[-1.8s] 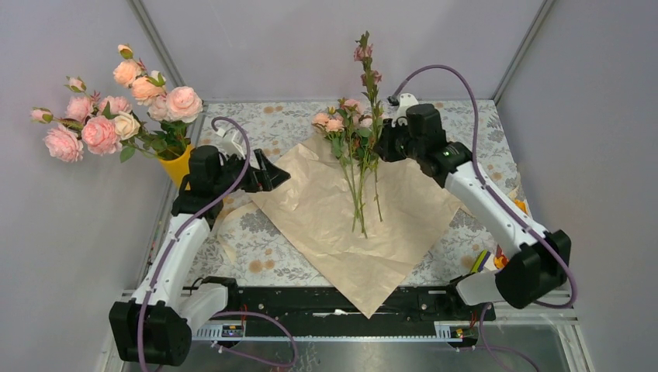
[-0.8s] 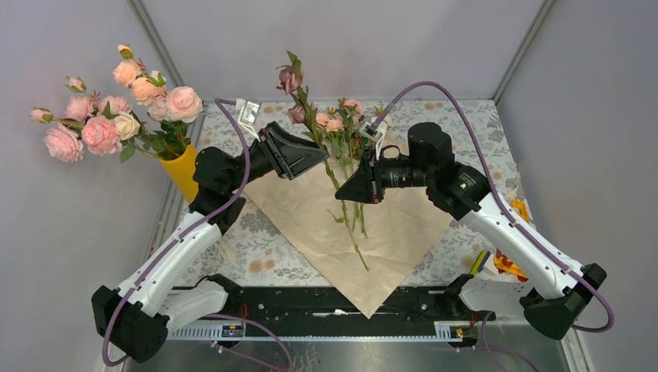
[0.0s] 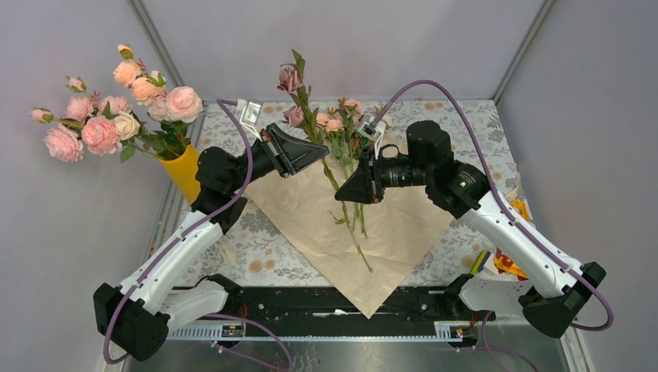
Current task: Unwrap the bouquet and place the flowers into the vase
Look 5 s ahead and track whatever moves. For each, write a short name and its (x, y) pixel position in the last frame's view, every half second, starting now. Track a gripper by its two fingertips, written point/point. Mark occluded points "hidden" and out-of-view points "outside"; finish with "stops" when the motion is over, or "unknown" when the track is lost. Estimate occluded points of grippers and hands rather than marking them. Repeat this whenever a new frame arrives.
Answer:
mauve rose stem: (319, 140) (245, 104) (155, 74) (103, 65) (115, 68) (132, 83) (144, 98) (153, 111) (157, 120) (173, 138) (178, 146)
robot's left gripper: (328, 148)/(328, 148) (267, 120)/(268, 121) (174, 91)/(176, 91) (120, 77)/(122, 77) (125, 69)/(126, 69) (151, 95)/(153, 95) (162, 115)/(163, 115) (166, 129)/(167, 129) (175, 142)/(176, 142) (173, 151)/(186, 147) (168, 164)/(199, 152)
robot's right gripper: (334, 195)/(335, 194) (352, 183)/(371, 166) (395, 168)/(423, 164) (402, 171)/(428, 169) (402, 175)/(428, 173) (402, 177)/(427, 174) (401, 179)/(426, 177) (400, 181)/(425, 179) (398, 183)/(423, 180) stops

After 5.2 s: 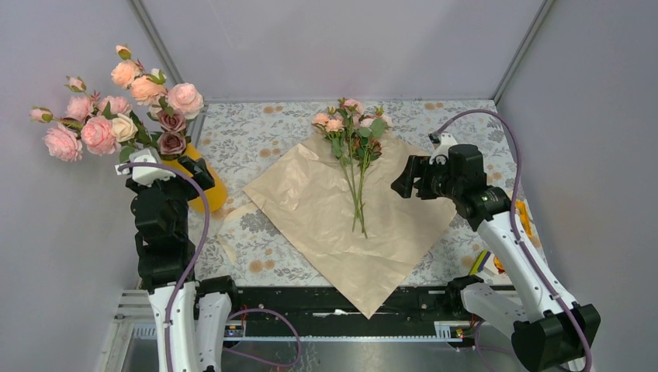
peach rose stem: (340, 156) (340, 156) (340, 156) (340, 156) (340, 156) (340, 156) (339, 157) (339, 143) (339, 109) (323, 101) (313, 112)
robot's left gripper: (170, 171)/(202, 158) (188, 181)/(217, 171) (241, 184)/(268, 185) (255, 180)/(282, 183) (256, 177)/(282, 181) (256, 177)/(282, 181) (256, 177)/(282, 181) (257, 177)/(283, 181) (281, 161)/(300, 164) (316, 148)/(323, 156) (325, 141)/(328, 146)
robot's right gripper: (392, 185)/(413, 184) (388, 189)/(404, 191) (363, 187)/(377, 188) (345, 183)/(354, 182) (349, 184)/(354, 183) (349, 187)/(353, 186) (351, 188)/(351, 188) (348, 183)/(348, 183) (350, 162)/(350, 162) (338, 169)/(338, 169) (333, 186)/(333, 185)

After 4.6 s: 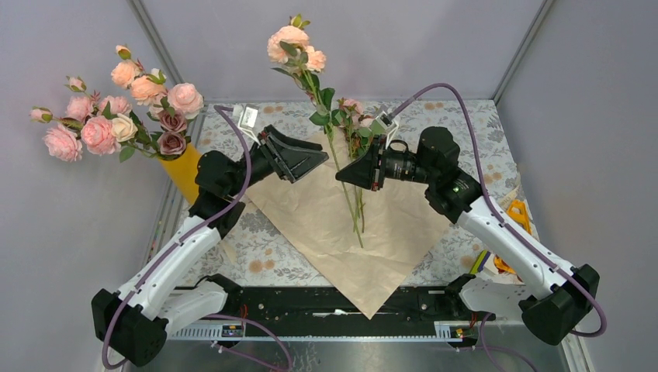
peach rose stem: (318, 104) (311, 116) (305, 126) (305, 125) (287, 110) (201, 105) (113, 102) (94, 96) (98, 89) (103, 90) (109, 106)
robot's left gripper: (322, 145)/(327, 153) (325, 141)/(328, 146) (326, 142)/(327, 143) (326, 145)/(326, 145) (302, 140)/(304, 141) (220, 127)/(223, 127) (136, 130)/(140, 129) (107, 109)/(111, 108) (117, 97)/(120, 96) (131, 111)/(134, 110) (129, 122)/(132, 120)
robot's right gripper: (336, 175)/(336, 174) (332, 188)/(332, 188) (331, 191)/(331, 191) (332, 191)/(333, 190) (341, 182)/(353, 172) (384, 163)/(403, 160) (404, 163)/(421, 166) (400, 164)/(413, 167) (398, 166)/(411, 169) stops

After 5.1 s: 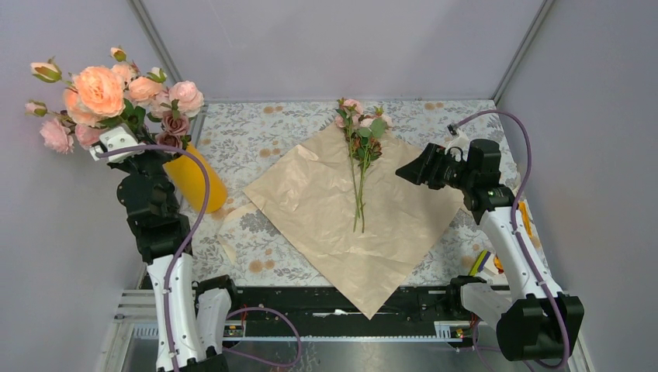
peach rose stem: (111, 111) (120, 118) (130, 124) (150, 131) (154, 135) stops
robot's left gripper: (137, 126)/(140, 125) (147, 134)/(150, 132) (158, 145)/(161, 143) (153, 147)/(165, 141) (155, 143)/(159, 141) (161, 149)/(164, 147) (162, 152)/(168, 149) (156, 166)/(182, 152) (165, 176)/(196, 159) (221, 178)/(251, 173) (255, 172)/(284, 176)
robot's right gripper: (397, 171)/(409, 174) (396, 172)/(408, 174) (396, 170)/(407, 173) (395, 170)/(406, 173) (395, 172)/(405, 175) (394, 173)/(405, 176) (394, 173)/(405, 176) (394, 174)/(404, 177) (393, 174)/(403, 177) (394, 177)/(404, 181) (370, 191)/(383, 194)

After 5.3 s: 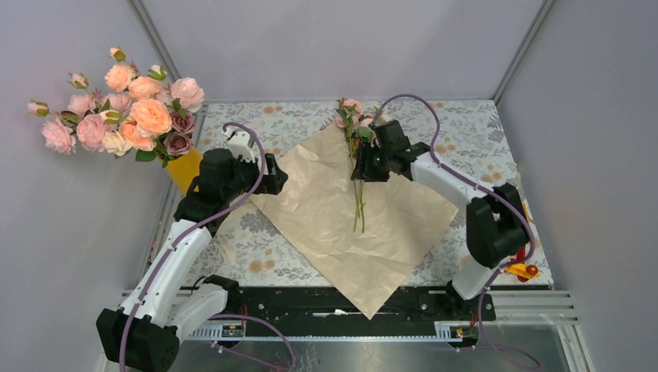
pink rose stem: (353, 150) (353, 150) (353, 150) (350, 140) (348, 127) (345, 114) (342, 102) (337, 87) (316, 91) (296, 106) (292, 111)
robot's left gripper: (259, 171)/(287, 175) (260, 171)/(288, 174) (260, 170)/(287, 173) (260, 170)/(287, 173) (260, 171)/(287, 173) (260, 171)/(287, 174) (263, 169)/(289, 172) (284, 152)/(301, 154) (309, 134)/(313, 140) (310, 121)/(311, 127) (310, 123)/(311, 126)
robot's right gripper: (352, 178)/(363, 179) (348, 177)/(358, 177) (350, 179)/(356, 178) (352, 180)/(355, 180) (351, 177)/(352, 177) (346, 174)/(346, 174) (339, 154)/(340, 154) (345, 151)/(346, 151) (329, 171)/(329, 170) (325, 185)/(325, 184) (325, 189)/(325, 189)

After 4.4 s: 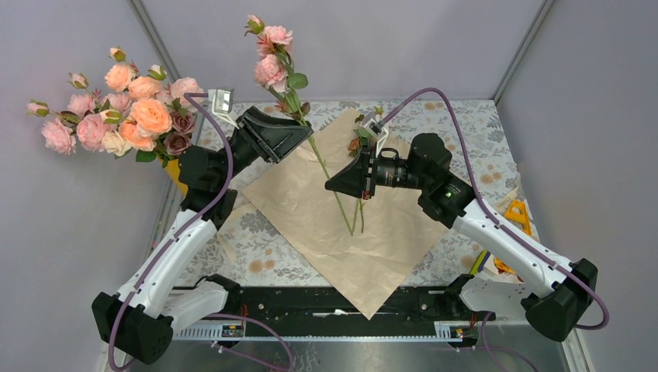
pink rose stem: (296, 106) (292, 110) (291, 114) (286, 109) (265, 108) (202, 101) (133, 90) (116, 84) (117, 87) (121, 98) (116, 108)
robot's left gripper: (310, 121)/(311, 127) (310, 123)/(311, 126) (308, 124)/(308, 125) (307, 124)/(308, 125) (274, 131)/(276, 133) (206, 120)/(209, 121) (154, 106)/(158, 106) (136, 90)/(140, 90) (129, 88)/(133, 88) (141, 106)/(144, 105) (136, 110)/(139, 109)
robot's right gripper: (325, 184)/(325, 184) (325, 189)/(325, 189) (325, 191)/(325, 191) (325, 192)/(331, 181) (340, 183)/(354, 172) (374, 169)/(390, 167) (393, 166)/(408, 168) (395, 167)/(410, 170) stops

